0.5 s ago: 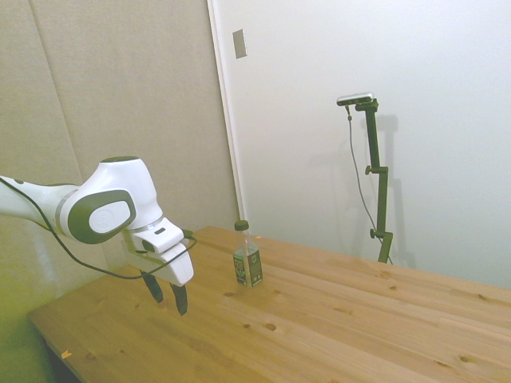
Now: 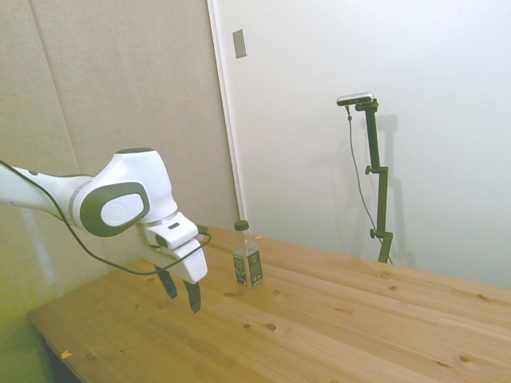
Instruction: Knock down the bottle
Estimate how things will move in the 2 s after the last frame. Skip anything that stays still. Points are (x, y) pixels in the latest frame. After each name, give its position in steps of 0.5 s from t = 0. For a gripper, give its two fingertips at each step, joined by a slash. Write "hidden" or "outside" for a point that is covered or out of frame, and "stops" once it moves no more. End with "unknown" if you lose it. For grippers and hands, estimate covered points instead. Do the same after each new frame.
gripper: (199, 307)/(179, 294) (231, 295)/(209, 283) (237, 263)/(223, 256) (235, 248)/(231, 247) (240, 238)/(240, 238)

